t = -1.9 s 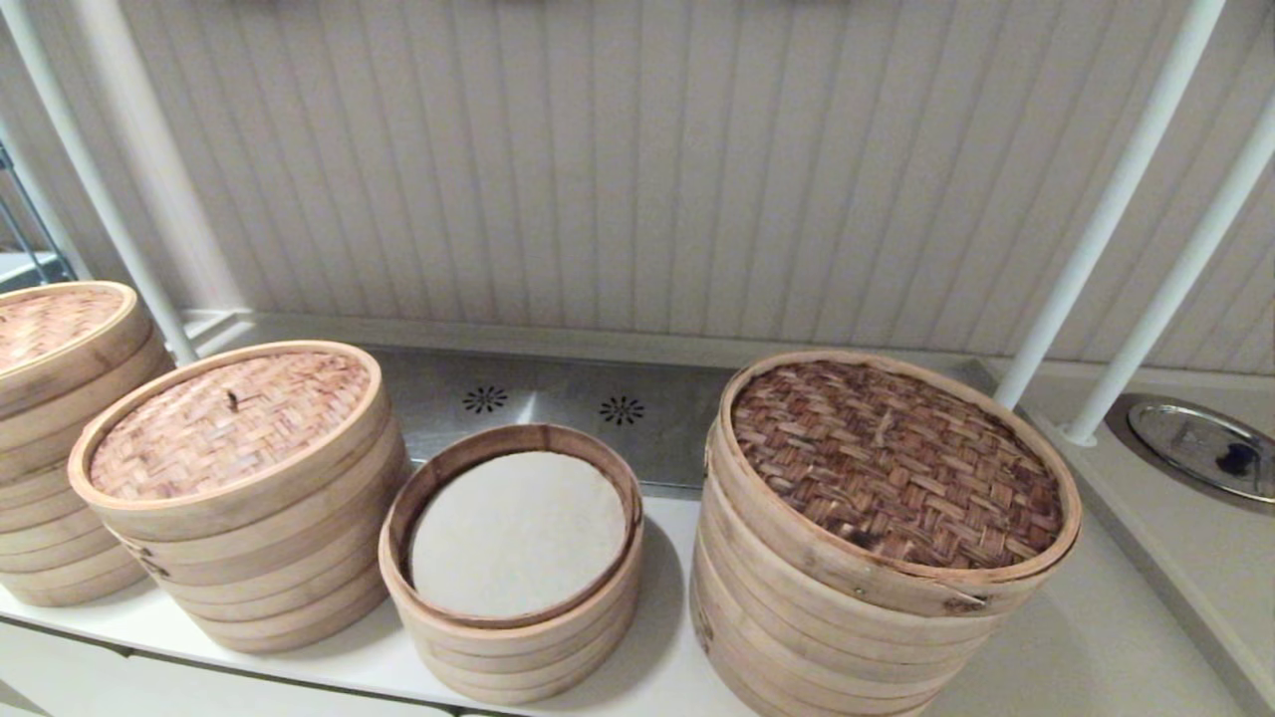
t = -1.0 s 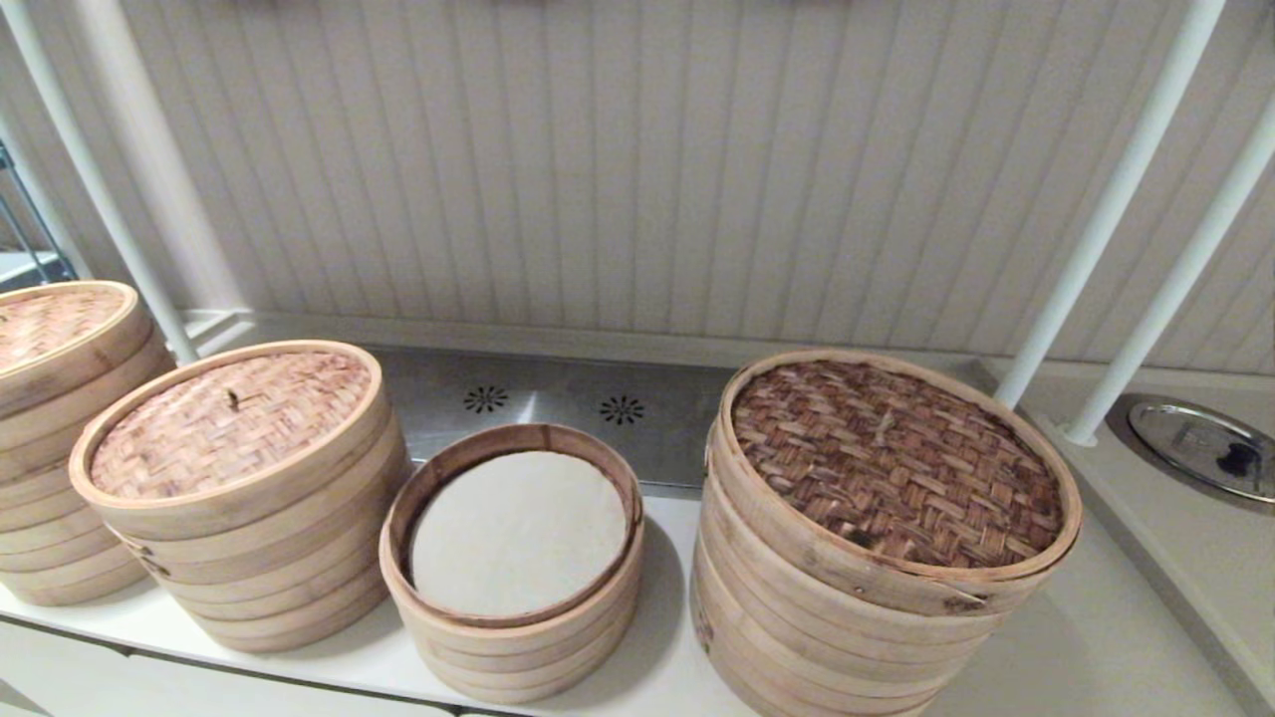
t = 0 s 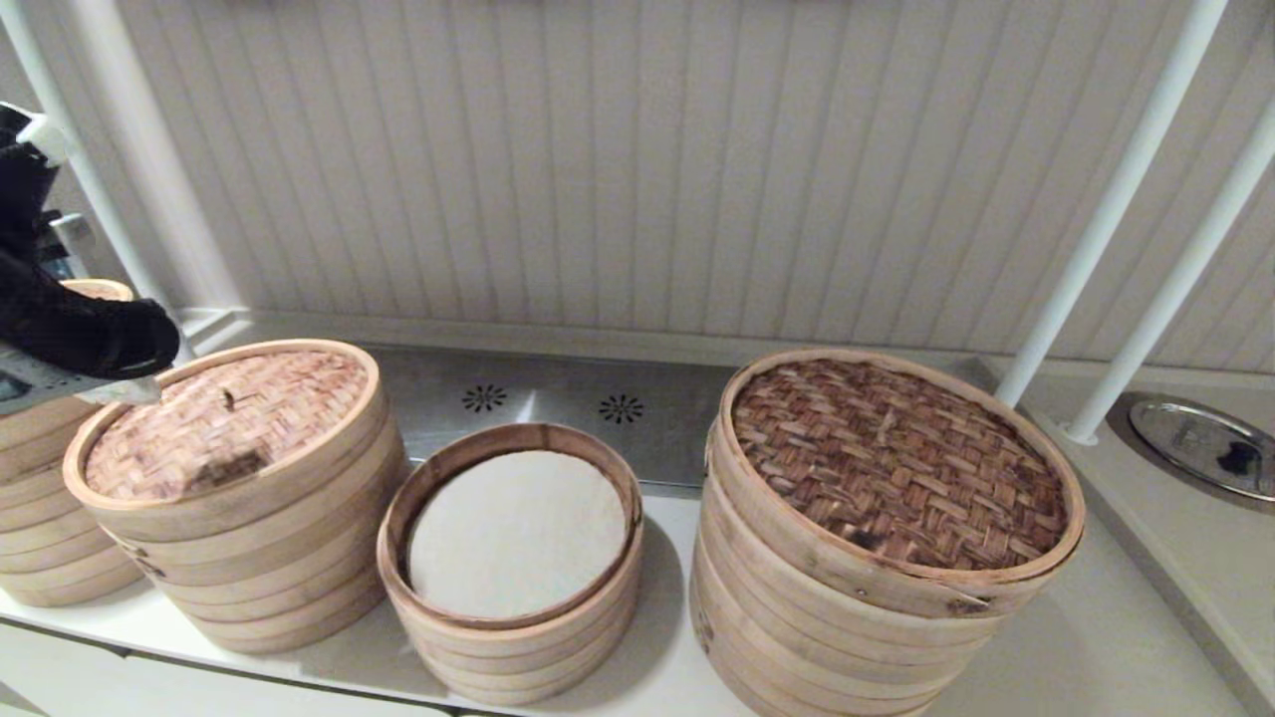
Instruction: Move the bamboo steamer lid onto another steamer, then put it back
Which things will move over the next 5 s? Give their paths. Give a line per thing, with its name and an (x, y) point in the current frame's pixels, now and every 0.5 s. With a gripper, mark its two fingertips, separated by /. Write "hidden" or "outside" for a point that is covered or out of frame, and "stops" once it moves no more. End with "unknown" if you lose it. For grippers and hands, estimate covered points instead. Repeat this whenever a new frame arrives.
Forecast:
woven bamboo steamer lid: (229, 432) (229, 432) (229, 432) (229, 432) (229, 432) (229, 432) (229, 432) (224, 424) (213, 407) (222, 399) (250, 395)
robot's left gripper: (141, 394)/(144, 394) (139, 425)/(216, 405) (154, 413)/(255, 384) (157, 403)/(267, 372) (158, 397)/(272, 365) (165, 405)/(278, 373) (202, 390)/(245, 379) (224, 384)/(227, 383) (207, 351)/(211, 350) (220, 342)/(224, 340) (237, 344)/(241, 343)

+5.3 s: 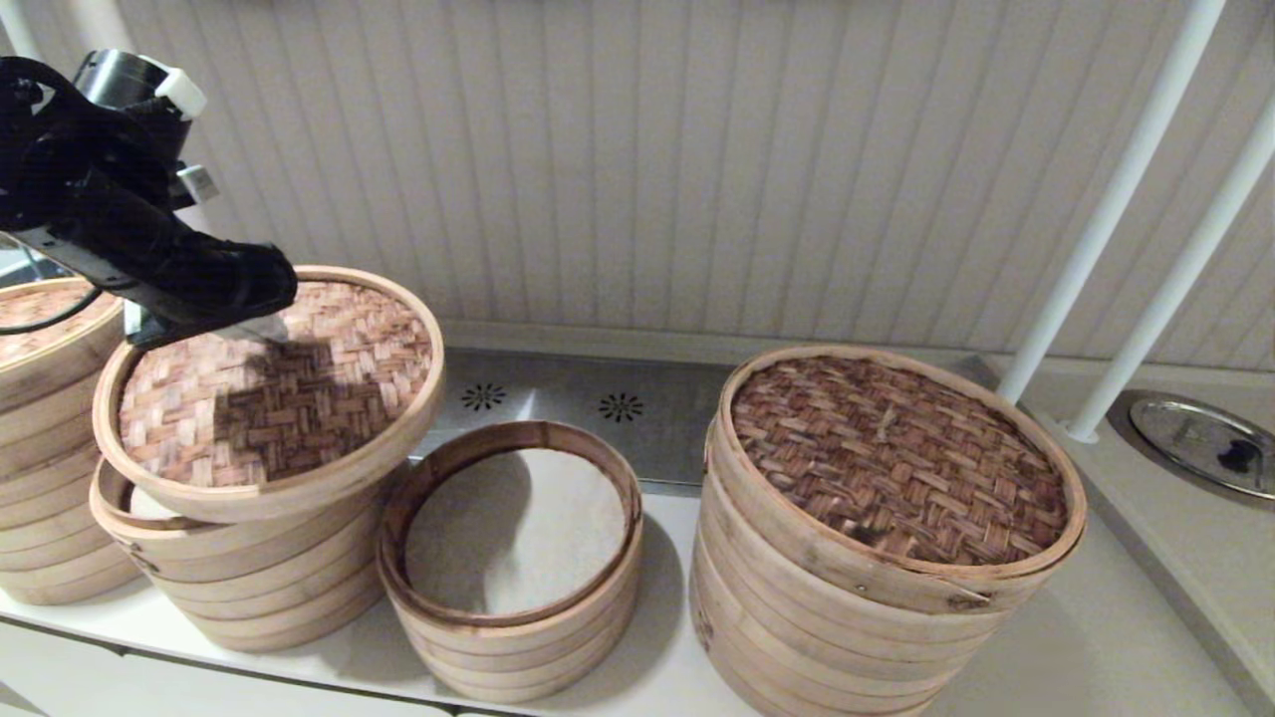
woven bamboo steamer lid: (269, 392) (325, 403) (390, 422) (430, 446) (466, 468) (481, 476) (499, 485) (505, 497) (506, 502) stops
robot's left gripper: (267, 334)/(271, 333) (330, 340)/(333, 339) (386, 356)/(390, 355) (433, 382)/(437, 381) (466, 405)/(470, 405) (481, 418)/(485, 417) (502, 425)/(505, 425) (513, 437)/(516, 437) (513, 443)/(516, 443) stops

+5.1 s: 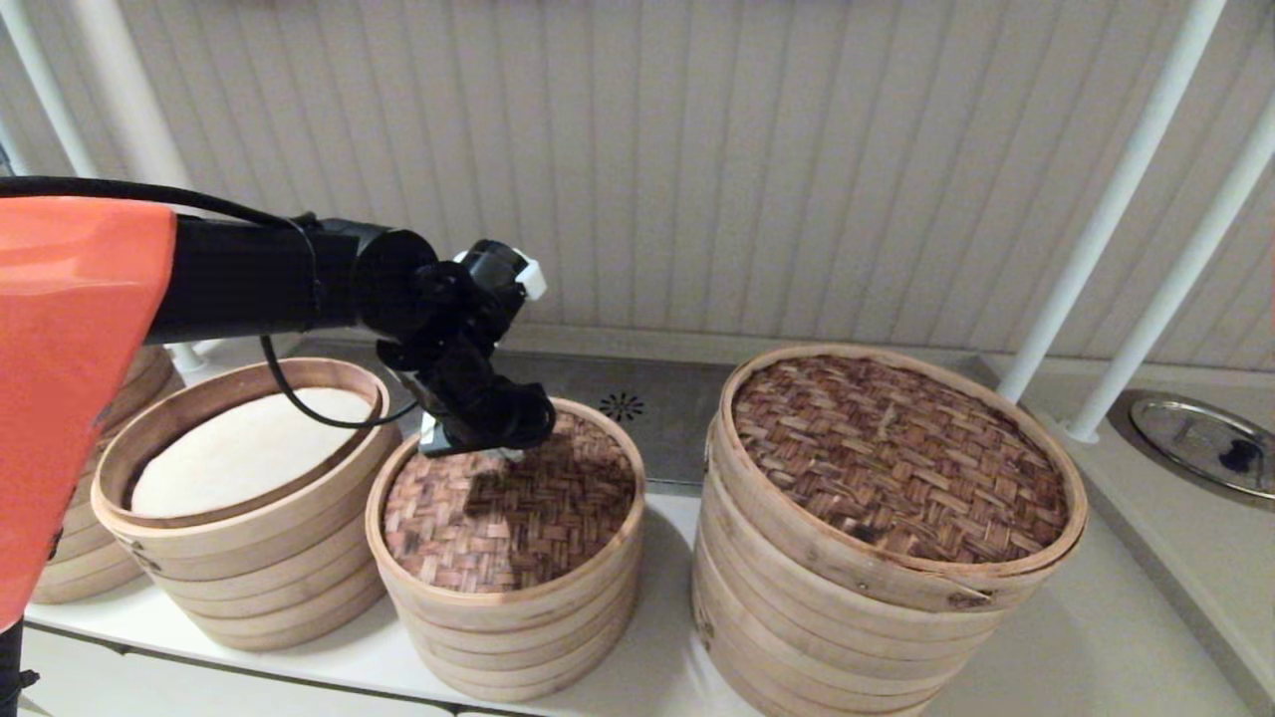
robot's left gripper: (509, 451)/(512, 451) (492, 451)/(530, 447) (458, 406)/(538, 394) (337, 364)/(377, 356) (35, 450)/(38, 450) outside outside outside outside stops

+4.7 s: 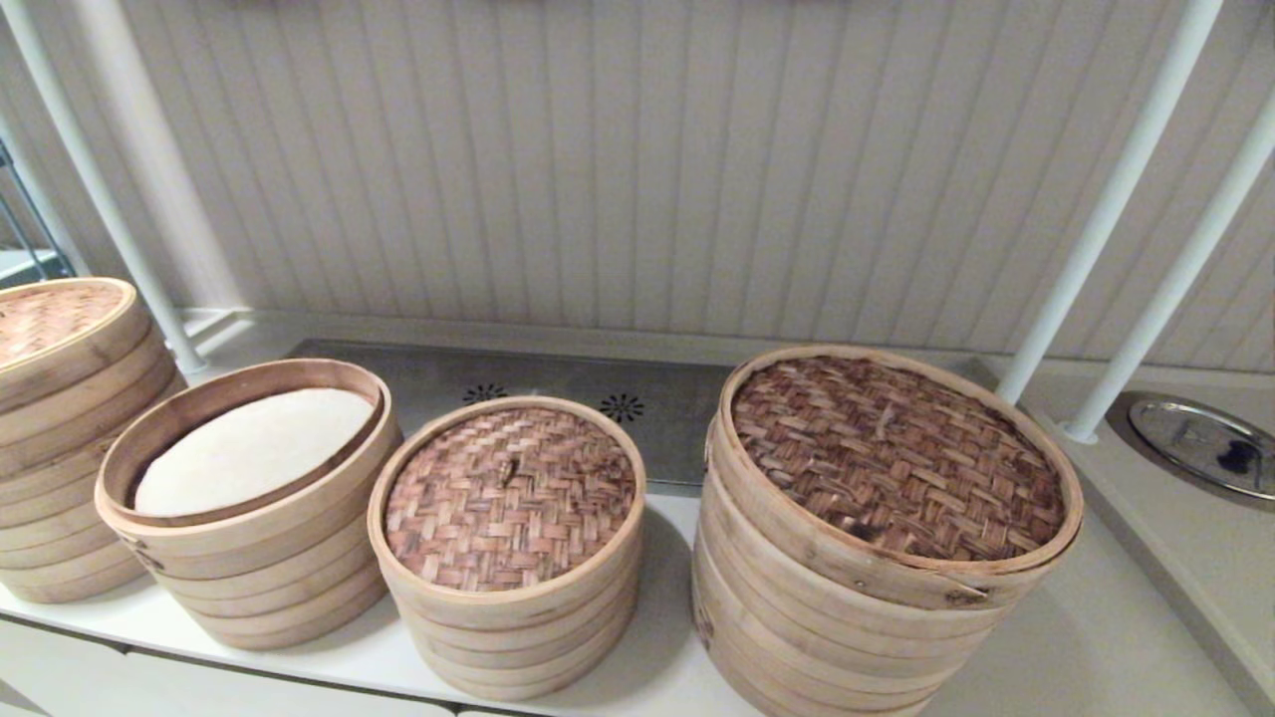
robot's left gripper: outside outside outside outside outside (69, 453)/(72, 453) (275, 429)/(277, 429) (405, 440)/(406, 441) (442, 441)/(488, 445) (453, 466)/(530, 477) (458, 467)/(546, 479)

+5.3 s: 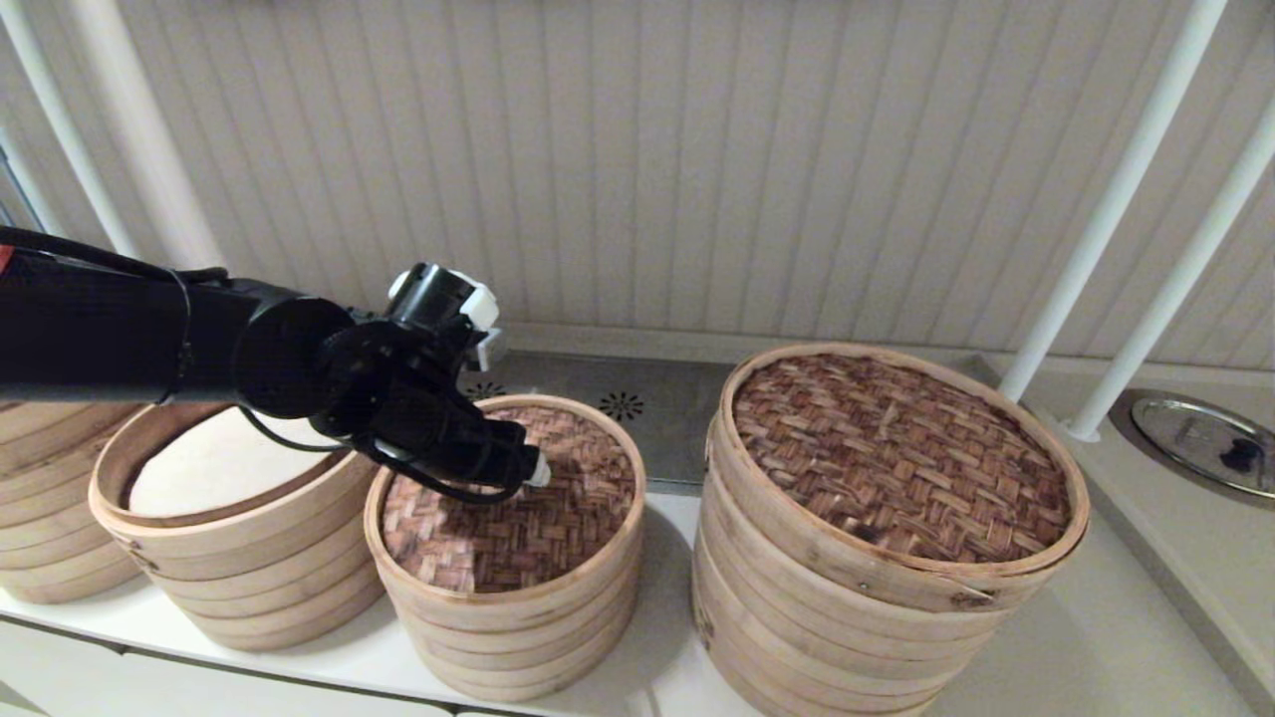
woven bamboo steamer lid: (508, 506) (508, 506) (508, 506) (507, 504) (506, 499) (505, 486) (499, 470) (464, 455) (400, 437) (313, 429) (231, 442)
robot's left gripper: (456, 462)/(546, 475) (447, 455)/(540, 471) (461, 459)/(531, 473) (498, 467)/(501, 467) (502, 456)/(505, 456) (500, 439)/(503, 439) (491, 416)/(493, 416) (465, 397)/(468, 398) (410, 374)/(414, 374) (321, 370)/(324, 370) (241, 380)/(245, 380)

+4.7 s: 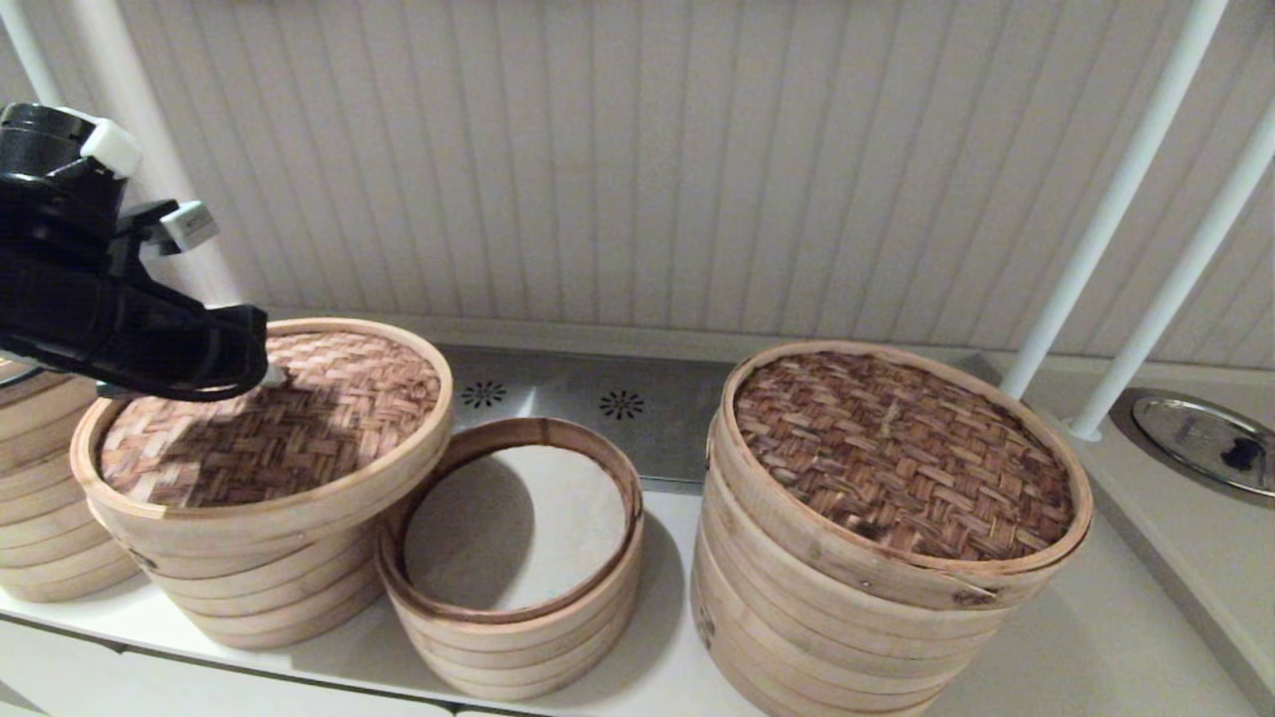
woven bamboo steamer lid: (263, 432) (206, 450) (187, 450) (196, 445) (205, 440) (212, 435) (215, 430) stops
robot's left gripper: (278, 375)/(282, 374) (208, 391)/(211, 391) (181, 394)/(185, 393) (176, 398)/(180, 397) (191, 389)/(194, 388) (202, 395)/(206, 394) (204, 382)/(207, 381) (211, 387)/(213, 386) stops

